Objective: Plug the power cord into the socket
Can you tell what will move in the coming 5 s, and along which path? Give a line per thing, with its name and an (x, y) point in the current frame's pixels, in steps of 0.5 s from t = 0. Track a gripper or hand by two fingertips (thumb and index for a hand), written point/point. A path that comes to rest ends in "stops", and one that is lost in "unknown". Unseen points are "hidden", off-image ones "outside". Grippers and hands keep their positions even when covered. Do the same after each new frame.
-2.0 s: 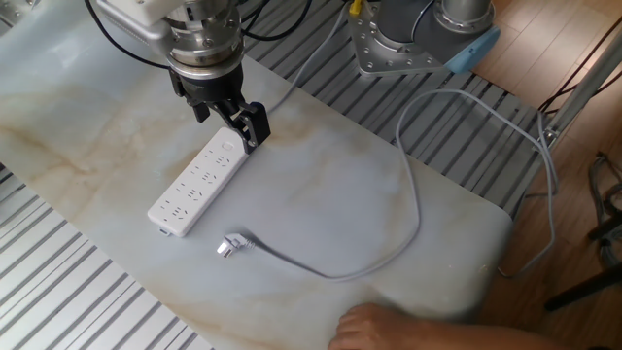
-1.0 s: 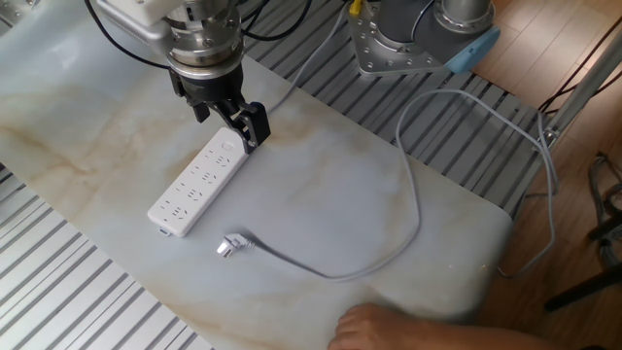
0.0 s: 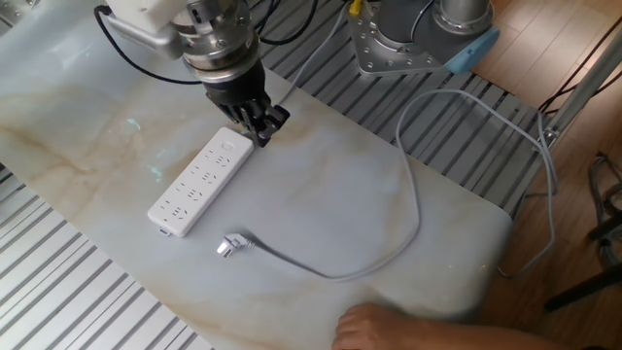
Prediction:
gray power cord plug: (234, 243) (234, 243) (250, 218) (287, 161) stops
human hand: (335, 348)/(331, 345) (336, 283)/(334, 271) (351, 242)/(349, 232) (365, 216)/(366, 207) (365, 217)/(366, 209) (361, 218)/(360, 209) (360, 218)/(359, 210) (360, 218)/(361, 209) (359, 218)/(360, 210) stops
gripper: (265, 139)/(265, 139) (258, 137)/(257, 136) (253, 147)/(253, 147) (256, 156)/(256, 156) (260, 169)/(259, 169) (274, 186)/(274, 185) (278, 189)/(276, 188) (278, 184)/(264, 179) (272, 195)/(250, 189) (265, 221)/(245, 218) (272, 230)/(249, 232)

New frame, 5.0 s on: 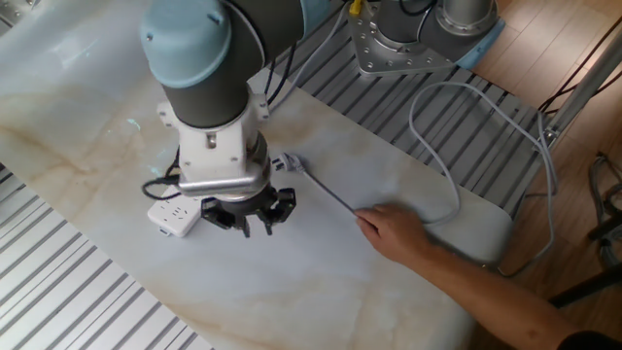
gray power cord plug: (287, 161) (287, 161) (287, 161) hidden (231, 232) (231, 232) (231, 232) hidden hidden (282, 158) (282, 158)
human hand: (357, 220)/(355, 211) (357, 220)/(354, 211) (357, 220)/(354, 211) (349, 227)/(346, 220) (322, 278)/(313, 269) (321, 278)/(313, 268) (321, 278)/(314, 268) (330, 257)/(325, 248) (346, 223)/(343, 215) (353, 201)/(356, 193) (352, 203)/(354, 195)
gripper: (272, 230)/(250, 232) (277, 224)/(257, 230) (286, 219)/(262, 230) (302, 200)/(279, 213) (309, 181)/(290, 193) (306, 174)/(286, 187) (305, 172)/(283, 183) (294, 193)/(272, 204) (274, 221)/(251, 233) stops

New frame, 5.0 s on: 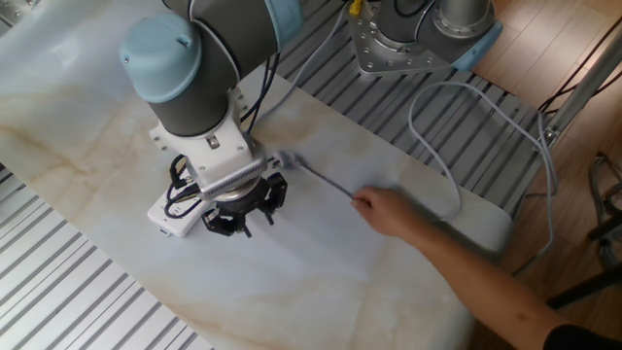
gray power cord plug: (282, 158) hidden hidden hidden (265, 184) stops
human hand: (352, 203)/(354, 195) (351, 204)/(353, 197) (348, 208)/(350, 201) (339, 221)/(341, 214) (332, 232)/(334, 224) (332, 233)/(333, 224) stops
gripper: (274, 220)/(252, 234) (275, 212)/(251, 226) (290, 191)/(266, 204) (293, 185)/(272, 197) (291, 177)/(271, 189) (288, 176)/(266, 189) (285, 178)/(263, 192) (278, 178)/(258, 192) (278, 180)/(260, 193) (277, 182)/(261, 194) (271, 186)/(265, 191)

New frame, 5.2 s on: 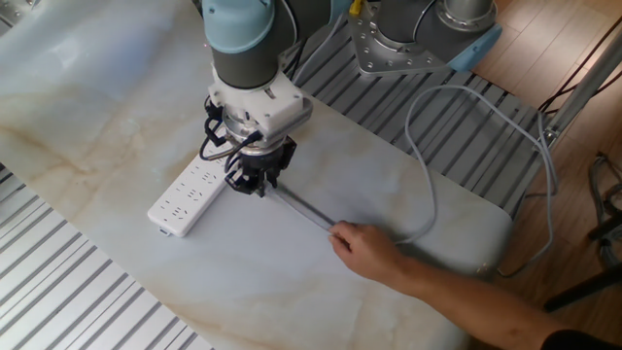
gray power cord plug: (266, 188) (266, 184) (264, 180) (247, 166) (238, 167) (235, 176) (233, 179) (233, 181) (234, 182) (235, 179) (236, 175)
white power strip: (200, 182) (200, 182) (200, 182) (200, 182) (200, 182) (202, 181) (212, 186) (217, 190) stops
human hand: (329, 237)/(331, 228) (329, 237)/(329, 227) (329, 236)/(326, 224) (322, 204)/(319, 183) (271, 178)/(265, 152) (245, 171)/(238, 141) (252, 181)/(242, 143) (256, 185)/(244, 144) (257, 185)/(245, 143) (261, 179)/(247, 140) (265, 172)/(250, 138)
gripper: (268, 188)/(267, 189) (268, 186)/(267, 186) (267, 182)/(267, 182) (248, 169)/(247, 170) (238, 167)/(238, 167) (236, 179)/(236, 179) (231, 180)/(231, 180) (233, 184)/(232, 185) (234, 184)/(233, 184) (235, 181)/(235, 181) (236, 177)/(236, 178)

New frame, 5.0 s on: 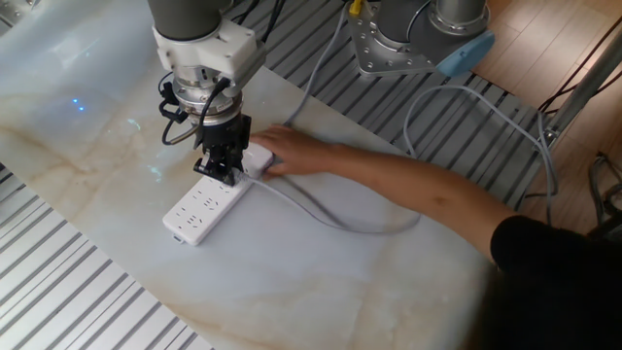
gray power cord plug: (236, 175) (236, 175) (236, 176) (236, 176) (235, 177) (235, 177) (235, 177) (234, 171) (233, 158) (235, 148) (236, 142)
human hand: (265, 172)/(250, 138) (264, 172)/(249, 138) (263, 171)/(248, 137) (262, 171)/(247, 137) (261, 170)/(247, 136) (261, 170)/(247, 136) (261, 170)/(247, 136) (263, 167)/(247, 136) (277, 158)/(261, 126) (331, 163)/(325, 140) (376, 213)/(374, 201)
gripper: (236, 177)/(236, 178) (236, 178)/(235, 179) (234, 178)/(234, 179) (234, 178)/(234, 179) (234, 179)/(234, 179) (234, 180)/(234, 180) (234, 180)/(233, 180) (234, 170)/(234, 170) (235, 157)/(235, 158) (238, 148)/(237, 148) (238, 139)/(237, 140)

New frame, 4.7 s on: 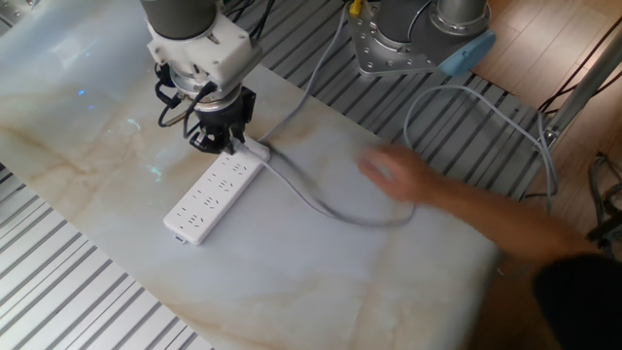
gray power cord plug: (236, 145) (236, 141) (235, 138) (236, 139) (237, 142) (235, 159) (235, 168) (236, 173) stops
human hand: (362, 169)/(361, 154) (386, 241)/(382, 232) (400, 287)/(394, 281) (398, 291)/(393, 285) (398, 292)/(393, 286) (398, 292)/(393, 287) (398, 293)/(394, 287) (398, 293)/(394, 287) (398, 293)/(394, 287) (398, 293)/(394, 287) (391, 249)/(387, 238)
gripper: (238, 145)/(238, 146) (237, 139)/(237, 139) (238, 140)/(237, 140) (238, 140)/(238, 141) (240, 142)/(240, 143) (238, 159)/(237, 159) (237, 170)/(237, 170) (238, 174)/(238, 174) stops

